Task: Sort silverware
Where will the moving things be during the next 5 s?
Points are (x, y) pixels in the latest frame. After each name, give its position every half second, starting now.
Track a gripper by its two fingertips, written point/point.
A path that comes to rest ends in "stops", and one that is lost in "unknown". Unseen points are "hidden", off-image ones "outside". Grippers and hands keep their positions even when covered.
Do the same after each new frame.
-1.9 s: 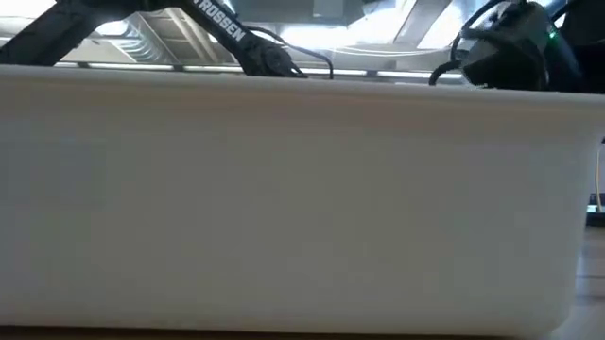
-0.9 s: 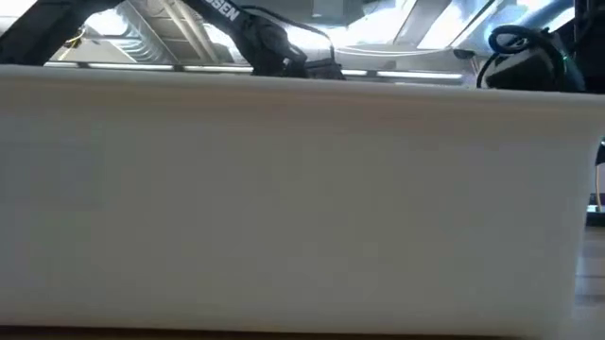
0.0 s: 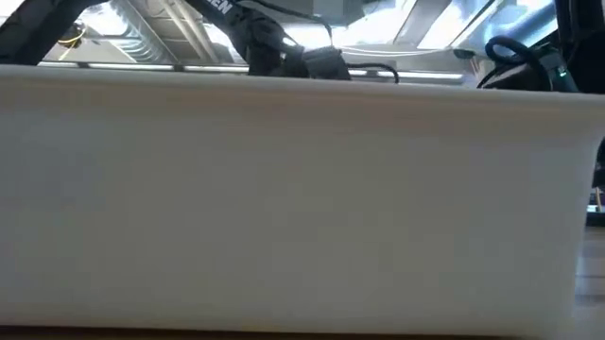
left gripper: (350, 170)/(373, 165) (350, 170)/(373, 165) (333, 180)/(357, 175) (317, 180)/(341, 176) (302, 174)/(326, 169) (275, 193)/(298, 189) (261, 208)/(278, 206) (265, 208)/(274, 206) (262, 185)/(268, 183) (251, 134)/(256, 132) (247, 97)/(253, 94)
right gripper: (501, 236)/(529, 241) (506, 241)/(534, 246) (506, 244)/(534, 249) (506, 246)/(533, 250) (506, 246)/(531, 250) (506, 246)/(523, 250) (506, 246)/(515, 248) (506, 246)/(515, 248) (506, 244)/(515, 247) (500, 231)/(510, 234) (468, 202)/(477, 205)

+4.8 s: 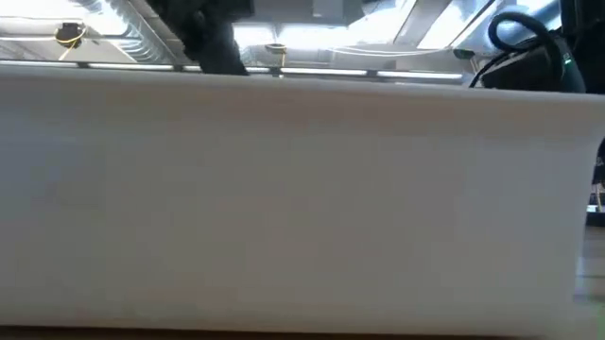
left gripper: (244, 109)/(250, 106) (252, 79)/(258, 75) (257, 54)/(264, 49) (255, 47)/(262, 41) (252, 48)/(259, 42) (254, 53)/(261, 48) (251, 99)/(257, 94) (257, 103)/(264, 98) (260, 104)/(267, 99) (258, 104)/(265, 99) (262, 132)/(269, 129)
right gripper: (492, 217)/(501, 220) (432, 179)/(442, 182) (352, 144)/(362, 147) (286, 142)/(295, 144) (262, 157)/(280, 161) (294, 142)/(318, 146) (411, 156)/(435, 161) (435, 166)/(458, 171) (433, 187)/(457, 192) (425, 190)/(449, 195) (454, 176)/(477, 180)

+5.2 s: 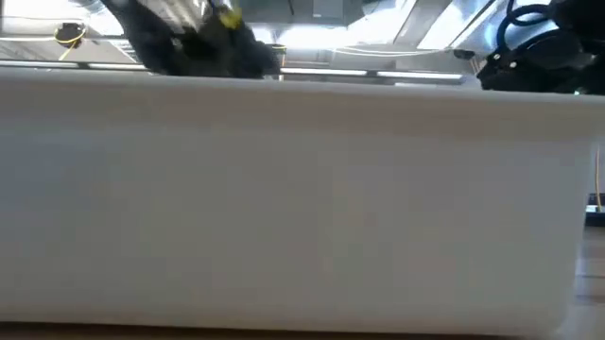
left gripper: (265, 151)/(272, 149) (280, 175)/(293, 173) (296, 198)/(313, 196) (302, 208)/(321, 206) (302, 208)/(321, 206) (302, 208)/(321, 206) (302, 208)/(321, 206) (299, 209)/(318, 207) (286, 210)/(305, 208) (258, 212)/(277, 211) (251, 212)/(269, 211)
right gripper: (473, 170)/(496, 175) (490, 186)/(514, 190) (508, 201)/(532, 206) (526, 234)/(548, 238) (535, 246)/(548, 249) (532, 229)/(541, 232) (499, 203)/(509, 206) (465, 191)/(475, 194) (436, 190)/(445, 193) (444, 218)/(456, 221) (461, 245)/(480, 247)

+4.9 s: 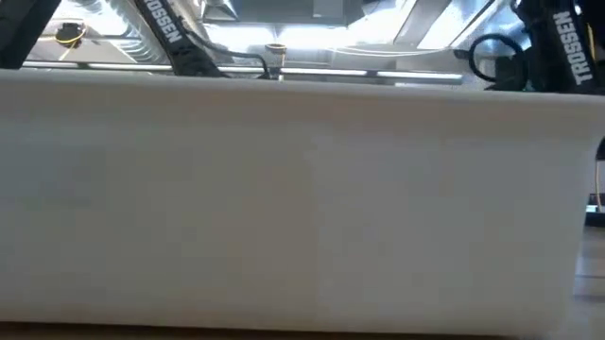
left gripper: (251, 212)/(269, 211) (251, 212)/(269, 211) (251, 212)/(269, 211) (251, 212)/(269, 211) (254, 212)/(266, 211) (257, 212)/(263, 211) (259, 212)/(265, 211) (265, 154)/(283, 145) (272, 66)/(310, 47) outside (115, 44)/(133, 29)
right gripper: (463, 241)/(482, 244) (454, 260)/(473, 263) (458, 260)/(468, 263) (454, 255)/(463, 258) (449, 250)/(458, 253) (444, 246)/(454, 248) (444, 246)/(454, 248) (444, 246)/(454, 248) (425, 223)/(435, 226) (340, 176)/(350, 179) (261, 155)/(270, 158)

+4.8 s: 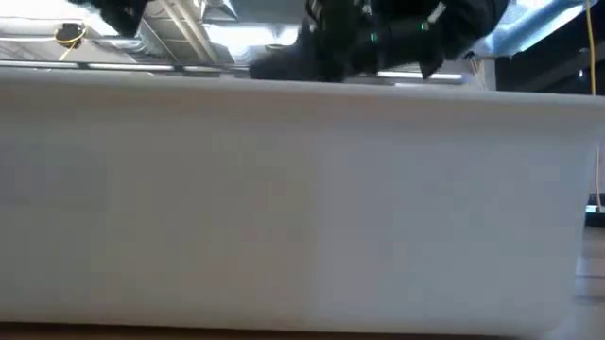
left gripper: (128, 38)/(137, 30) (97, 53)/(126, 27) (75, 66)/(119, 26) (79, 68)/(129, 31) (140, 73)/(189, 42) (255, 127)/(274, 118) (338, 178)/(357, 172) (357, 199)/(376, 195) (360, 215)/(379, 210) (369, 184)/(388, 179) (345, 142)/(364, 137)
right gripper: (255, 156)/(265, 159) (269, 153)/(278, 156) (278, 154)/(290, 157) (274, 165)/(298, 170) (317, 156)/(340, 161) (402, 175)/(425, 179) (411, 207)/(435, 212) (413, 226)/(437, 230) (416, 240)/(439, 245) (411, 231)/(435, 236) (421, 189)/(444, 194)

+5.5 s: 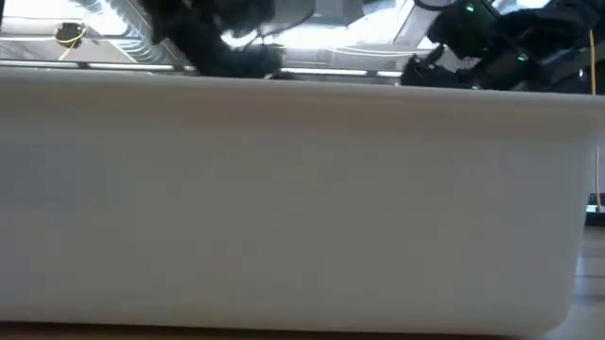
left gripper: (246, 151)/(265, 146) (194, 165)/(213, 165) (178, 172)/(197, 172) (162, 178)/(181, 178) (147, 184)/(165, 184) (142, 184)/(161, 184) (142, 184)/(161, 184) (142, 184)/(161, 184) (137, 182)/(156, 182) (132, 179)/(151, 179) (132, 179)/(151, 179)
right gripper: (402, 165)/(425, 170) (345, 194)/(369, 198) (337, 206)/(359, 211) (329, 219)/(350, 224) (321, 231)/(340, 236) (336, 227)/(345, 230) (378, 220)/(388, 222) (425, 202)/(435, 205) (430, 194)/(440, 196) (423, 193)/(433, 195) (416, 208)/(425, 211)

